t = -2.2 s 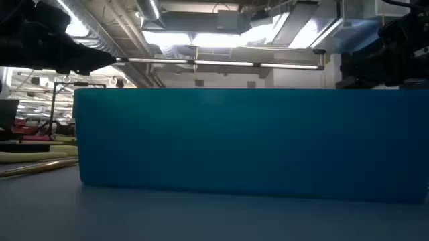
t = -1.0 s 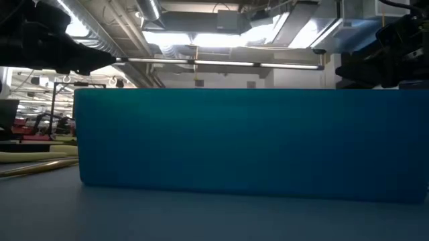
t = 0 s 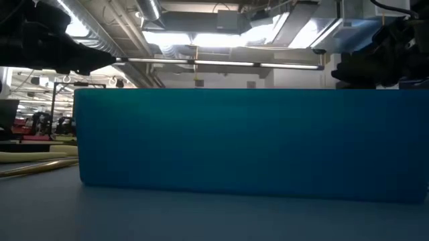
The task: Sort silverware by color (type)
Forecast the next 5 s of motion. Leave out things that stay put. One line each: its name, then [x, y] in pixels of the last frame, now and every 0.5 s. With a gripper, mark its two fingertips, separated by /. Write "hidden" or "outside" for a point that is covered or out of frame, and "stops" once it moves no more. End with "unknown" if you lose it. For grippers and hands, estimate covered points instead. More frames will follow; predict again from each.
robot's right gripper: [338, 68]/[332, 75] [341, 47]/[331, 63] outside/[332, 18] outside/[319, 22] [354, 71]/[344, 86] [390, 132]/[374, 133] [416, 171]/[394, 163] [421, 182]/[398, 173] [417, 180]/[401, 175] [413, 179]/[404, 175] [409, 177]/[407, 177]

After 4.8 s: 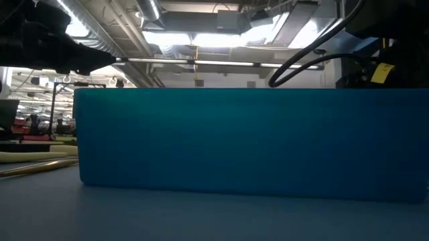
table knife with pale handle: hidden hidden hidden hidden [327, 55] [299, 57] [260, 64] hidden hidden hidden hidden
robot's right gripper: [410, 178]/[406, 176] [409, 177]/[408, 177] [409, 167]/[408, 167] [415, 115]/[414, 115] [358, 67]/[357, 68] [304, 59]/[304, 59] [253, 66]/[253, 66] [237, 98]/[237, 98] [234, 123]/[234, 122] [235, 142]/[235, 142] [234, 150]/[234, 150]

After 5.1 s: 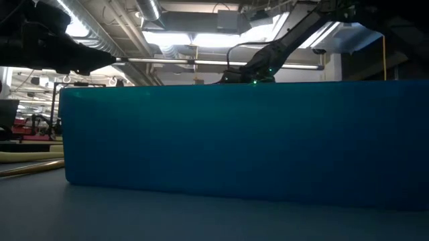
robot's right gripper: [233, 150]/[233, 150] [234, 150]/[234, 150] [233, 150]/[233, 149] [231, 149]/[230, 146] [240, 129]/[239, 126] [242, 84]/[243, 86] [248, 51]/[246, 56] [259, 1]/[255, 11] outside outside outside

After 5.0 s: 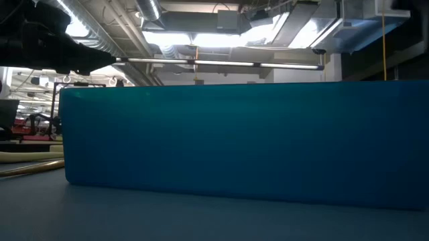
silver table knife: hidden hidden hidden hidden hidden hidden hidden hidden hidden [333, 50] [285, 70]
robot's right gripper: outside outside outside outside outside outside outside outside outside [324, 56]/[323, 57] [270, 74]/[270, 74]

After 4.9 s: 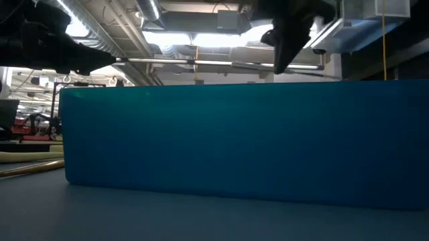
robot's left gripper: [115, 59]/[111, 56] [115, 59]/[111, 56] [116, 60]/[111, 57] [116, 60]/[111, 57] [116, 60]/[111, 57] [116, 60]/[111, 57] [116, 60]/[111, 57] [116, 60]/[112, 57] [118, 58]/[115, 55] [120, 46]/[118, 41] [119, 63]/[117, 58]
robot's right gripper: [276, 73]/[276, 73] [242, 89]/[242, 89] [238, 118]/[238, 118] [232, 119]/[232, 119] [226, 116]/[226, 116] [230, 140]/[230, 140] [231, 151]/[231, 151] [231, 151]/[231, 150] [231, 151]/[230, 150] [233, 125]/[232, 124] [246, 84]/[245, 84]

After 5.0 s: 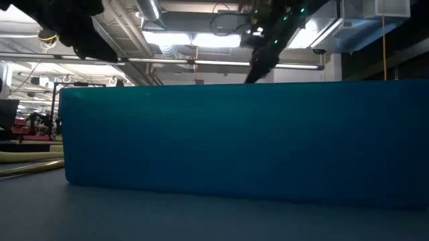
cream-handled knife: [97, 151] [97, 151] [97, 151] [97, 151] [97, 150] [95, 150] [96, 146] [112, 127] [151, 107] [190, 86] hidden
robot's left gripper: [119, 63]/[117, 58] [117, 104]/[116, 101] [110, 132]/[110, 130] [102, 148]/[100, 147] [96, 156]/[94, 156] [96, 156]/[95, 156] [95, 155]/[95, 155] [112, 131]/[112, 131] [160, 98]/[160, 98] [189, 93]/[189, 92] [191, 128]/[191, 128]
robot's right gripper: [246, 84]/[245, 84] [267, 55]/[265, 57] [296, 50]/[292, 54] [307, 68]/[304, 71] [305, 66]/[302, 69] stops

